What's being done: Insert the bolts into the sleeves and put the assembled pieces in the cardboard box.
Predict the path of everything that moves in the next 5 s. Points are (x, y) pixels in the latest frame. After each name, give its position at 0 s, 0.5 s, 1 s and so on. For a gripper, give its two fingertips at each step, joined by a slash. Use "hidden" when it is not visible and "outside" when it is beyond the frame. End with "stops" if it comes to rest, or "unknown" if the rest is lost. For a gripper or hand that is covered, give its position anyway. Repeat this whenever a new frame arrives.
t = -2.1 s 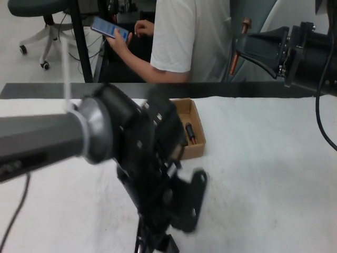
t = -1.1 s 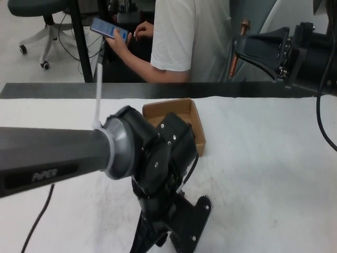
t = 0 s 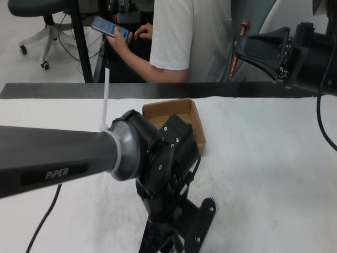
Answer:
black sleeve: (178, 244) hidden hidden (181, 237) stops
left gripper: (144, 252)/(166, 252) (148, 252)/(167, 252) (152, 252)/(168, 252) (169, 241)/(177, 217) (166, 219)/(167, 197) (156, 222)/(161, 200) (150, 229)/(159, 207) (148, 234)/(159, 212) (151, 229)/(161, 208) (152, 231)/(162, 209) (157, 229)/(165, 206)

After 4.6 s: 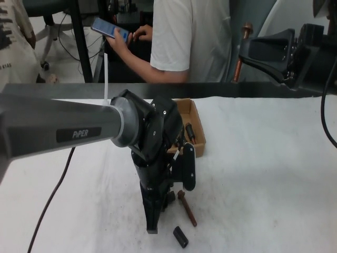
rusty bolt: (242, 52) (242, 52) (242, 52) (242, 52) (244, 31) (242, 9) (226, 19) (207, 36) (200, 42) (193, 49) (192, 45)
black sleeve: (168, 199) (166, 197) (175, 170) (187, 124) (188, 64) (189, 46) (183, 70) (175, 104) (176, 96) (177, 88) (180, 89)
left gripper: (152, 232)/(162, 210) (158, 228)/(166, 204) (168, 195)/(174, 175) (184, 140)/(187, 127) (186, 76)/(187, 67) (188, 58)/(188, 49) (183, 80)/(183, 73) (176, 113)/(176, 106) (178, 106)/(177, 99) (179, 99)/(178, 92) (182, 100)/(181, 93)
right gripper: (239, 52)/(242, 46) (239, 52)/(242, 46) (239, 52)/(242, 46) (239, 52)/(242, 46) (242, 32)/(245, 26) (241, 14)/(244, 7) (225, 22)/(228, 16) (205, 36)/(207, 31) (198, 43)/(201, 38) (191, 49)/(194, 44) (190, 45)/(193, 40)

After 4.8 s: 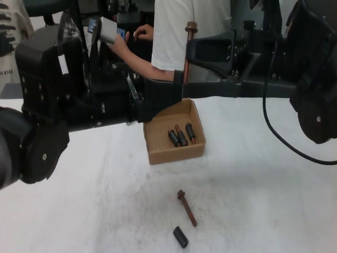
rusty bolt: (189, 53) (196, 32) (196, 26) (183, 35) (183, 35) (182, 40) (182, 43) (182, 46) (182, 49) (183, 49) (185, 50)
black sleeve: (178, 84) (183, 97) (185, 103) (182, 97) (178, 91) (177, 88) (177, 88) (178, 89) (178, 87) (180, 84) (182, 85)
left gripper: (180, 95)/(179, 88) (185, 108)/(184, 101) (186, 114)/(186, 106) (183, 108)/(182, 101) (180, 101)/(179, 94) (179, 98)/(177, 91) (179, 98)/(178, 91) (179, 99)/(178, 92) (180, 97)/(179, 90) (182, 95)/(181, 88) (184, 95)/(183, 88)
right gripper: (187, 53)/(190, 48) (194, 32)/(197, 27) (194, 26)/(197, 20) (181, 35)/(184, 30) (181, 35)/(184, 30) (180, 40)/(183, 35) (180, 42)/(183, 38) (180, 45)/(183, 40) (180, 48)/(183, 43) (182, 49)/(185, 44) (183, 49)/(187, 44)

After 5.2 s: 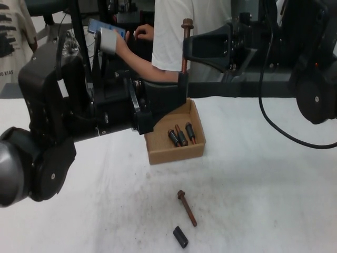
rusty bolt: (186, 50) (181, 72) (180, 77) (180, 82) (165, 90) (149, 97) (150, 107) (160, 127) (160, 134) (157, 138) (157, 143)
black sleeve: (183, 85) (180, 80) (180, 77) (181, 74) (167, 83) (153, 92) (154, 102) (163, 123) (163, 130) (159, 135) (160, 141)
left gripper: (184, 96)/(183, 89) (182, 91)/(181, 84) (182, 88)/(181, 81) (182, 86)/(181, 78) (171, 94)/(169, 87) (159, 102)/(156, 95) (161, 114)/(157, 106) (172, 135)/(167, 127) (171, 142)/(165, 132) (167, 146)/(160, 134) (165, 145)/(159, 129)
right gripper: (184, 50)/(187, 45) (184, 56)/(186, 48) (197, 46)/(201, 39) (211, 36)/(215, 30) (221, 18)/(226, 15) (231, 0)/(237, 0) (232, 0)/(237, 0) (241, 0)/(247, 0) (244, 0)/(249, 0) stops

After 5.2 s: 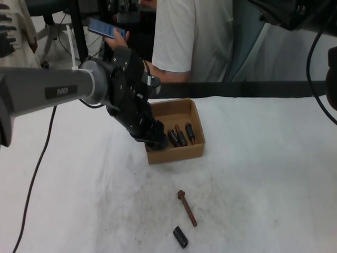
left gripper: (164, 142)/(161, 126) (154, 72)/(149, 58) (145, 111)/(139, 92) (136, 150)/(128, 126) (136, 151)/(128, 126) (138, 147)/(130, 122) (139, 175)/(132, 148) (147, 201)/(143, 180) (153, 216)/(150, 199) (152, 234)/(151, 216) (152, 247)/(151, 230)
right gripper: (245, 0)/(251, 0) (252, 0)/(258, 0) (248, 34)/(253, 33) (244, 69)/(248, 66) (258, 109)/(260, 103) (243, 138)/(246, 127) (222, 147)/(225, 135) (208, 160)/(213, 141) (197, 173)/(205, 148) (192, 179)/(200, 155) (188, 186)/(195, 162)

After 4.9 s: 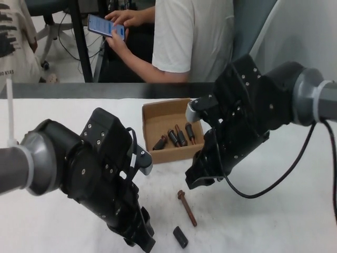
rusty bolt: (187, 208) (187, 208) (187, 208) (187, 208) (187, 208) (187, 208) (185, 205) (192, 159) (202, 124) (210, 117) (217, 110)
left gripper: (152, 247)/(151, 230) (153, 244)/(152, 227) (154, 241)/(153, 224) (154, 239)/(153, 222) (154, 239)/(153, 222) (154, 239)/(153, 222) (154, 240)/(153, 223) (154, 243)/(155, 223) (160, 241)/(164, 221) (170, 236)/(177, 217) (181, 231)/(190, 213)
right gripper: (188, 184)/(195, 160) (186, 191)/(193, 168) (184, 198)/(191, 175) (182, 200)/(189, 177) (181, 203)/(188, 179) (181, 207)/(186, 189) (177, 204)/(182, 192) (184, 157)/(189, 147) (194, 122)/(199, 112) (201, 115)/(207, 104) (209, 108)/(214, 97)

